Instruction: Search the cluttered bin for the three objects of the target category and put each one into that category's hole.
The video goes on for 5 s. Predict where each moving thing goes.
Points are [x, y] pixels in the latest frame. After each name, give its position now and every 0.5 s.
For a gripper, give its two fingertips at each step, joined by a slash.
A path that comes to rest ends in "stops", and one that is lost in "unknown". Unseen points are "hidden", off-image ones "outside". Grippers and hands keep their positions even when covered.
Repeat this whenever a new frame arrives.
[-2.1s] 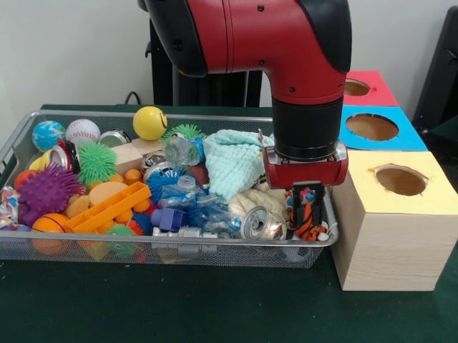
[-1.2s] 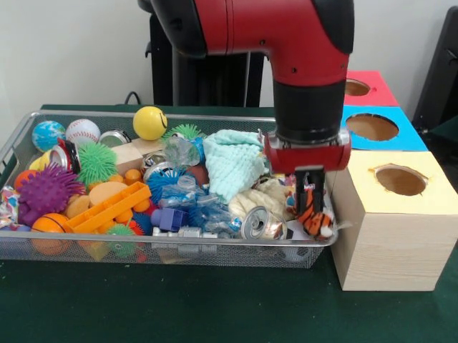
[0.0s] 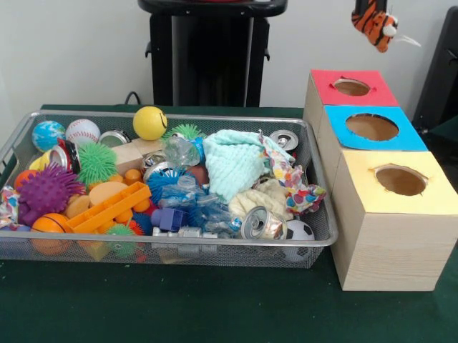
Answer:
plush tiger toy: [374, 26] [371, 21] [348, 30] [339, 48] [341, 66] [345, 71] [348, 75] [350, 80] [350, 80] [346, 84] [350, 83]
gripper: [367, 12]/[366, 12] [361, 12]/[360, 12] [339, 23]/[339, 23] [332, 42]/[331, 42] [334, 62]/[334, 62] [339, 65]/[339, 65] [346, 70]/[338, 70] [352, 72]/[328, 72] [350, 75]/[326, 74] [338, 91]/[335, 91] [344, 88]/[344, 88]

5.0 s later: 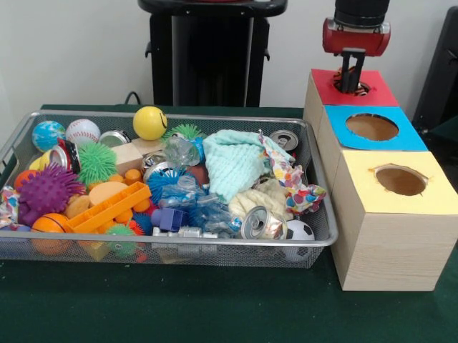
gripper: [344, 89]/[344, 89] [355, 86]/[341, 85] [348, 84]/[343, 84] [346, 84]/[346, 84] [343, 81]/[343, 81] [333, 85]/[309, 83] [306, 101]/[280, 98] [268, 146]/[241, 145] [259, 176]/[232, 176] [244, 167]/[218, 168] [203, 161]/[177, 161]

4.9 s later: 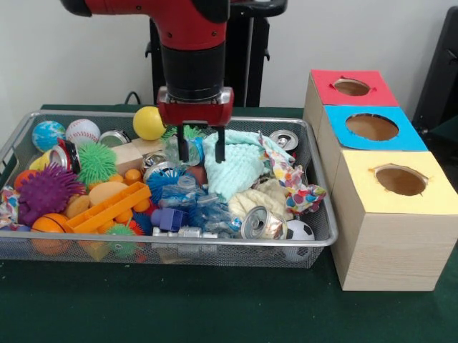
mint green cloth: [235, 161] [238, 161] [238, 156] [237, 156] [237, 158] [239, 157] [248, 158] [259, 161] [260, 159] [255, 156] [255, 156]
crushed clear plastic bottle: [185, 151] [186, 152] [195, 146] [192, 146] [192, 149] [195, 147] [212, 148] [231, 153] [231, 147] [223, 132] [225, 133]
green spiky ball with eyes: [184, 141] [183, 142] [179, 146] [177, 146] [177, 149] [179, 148] [186, 148] [195, 148] [195, 145] [191, 150] [191, 150]
gripper: [212, 161]/[185, 162] [196, 163]/[172, 164] [206, 164]/[184, 166] [203, 165]/[181, 167] [204, 171]/[181, 173] [204, 167]/[181, 168] [220, 169]/[198, 168] [239, 177]/[217, 175] [239, 167]/[216, 165] [227, 125]/[205, 124] [243, 122]/[220, 122]

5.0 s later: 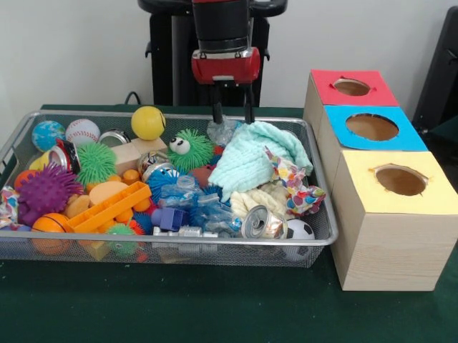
mint green cloth: [255, 156] [255, 156] [255, 156] [255, 156] [255, 156] [255, 156] [255, 156] [255, 156] [256, 161] [258, 167] [261, 173]
crushed clear plastic bottle: [225, 133] [225, 131] [225, 131] [225, 131] [225, 131] [225, 131] [225, 131] [225, 131] [229, 144] [237, 144] [240, 157]
gripper: [241, 123]/[217, 123] [257, 98]/[233, 99] [272, 105]/[250, 105] [268, 109]/[248, 108] [257, 107]/[237, 106] [243, 94]/[222, 92] [237, 84]/[216, 82] [237, 108]/[215, 105] [240, 143]/[217, 141] [246, 159]/[224, 157] [251, 180]/[229, 178]

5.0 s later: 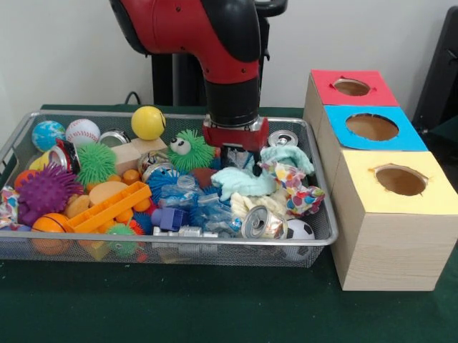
mint green cloth: [261, 173] [263, 177] [263, 177] [255, 174] [236, 171] [235, 171] [233, 171] [237, 171] [235, 170] stops
crushed clear plastic bottle: [240, 157] [240, 164] [240, 164] [234, 157] [235, 146] [235, 146] [234, 146] [231, 145] [228, 143] stops
green spiky ball with eyes: [191, 151] [191, 151] [191, 151] [188, 150] [185, 153] [183, 153] [183, 154] [182, 154] stops
cream knitted cloth: [260, 206] [261, 207] [261, 207] [258, 206] [251, 204] [251, 204] [250, 204] [249, 203] stops
gripper: [251, 181]/[229, 179] [253, 195]/[231, 193] [252, 194]/[229, 191] [235, 190]/[213, 188] [212, 188]/[190, 186] [209, 188]/[186, 186] [207, 190]/[184, 190] [204, 189]/[182, 191] [200, 187]/[177, 189] stops

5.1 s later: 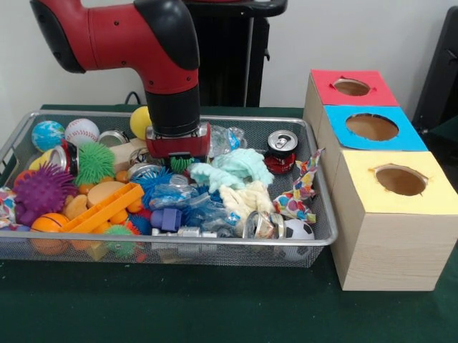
mint green cloth: [231, 169] [237, 169] [259, 171] [260, 171] [260, 171] [261, 172] [262, 174] [267, 177] [271, 179] stops
polka dot cloth: [299, 191] [300, 191] [302, 192] [302, 192] [302, 192] [302, 192] [304, 193] [307, 192] [309, 189] stops
crushed clear plastic bottle: [226, 142] [231, 142] [251, 143] [252, 143] [250, 142] [251, 142] [252, 143] [251, 145] hidden hidden hidden
green spiky ball with eyes: [179, 154] [182, 153] [186, 152] [187, 152] stops
cream knitted cloth: [246, 202] [249, 202] [264, 205] [265, 205] [265, 205] [265, 206] [266, 208] [268, 213] [269, 217] stops
crushed gold can: [264, 227] [264, 227] [264, 227] [264, 228] [264, 228] [264, 228] [264, 228] [266, 227] [270, 223] [273, 220] [273, 220]
gripper: [198, 187]/[175, 190] [206, 187]/[183, 189] [235, 190]/[212, 189] [235, 191]/[212, 187] [235, 192]/[212, 188] [236, 193]/[214, 189] [240, 196]/[218, 191] [249, 201]/[227, 197] [264, 208]/[242, 204] [268, 210]/[245, 206] [269, 210]/[246, 206]

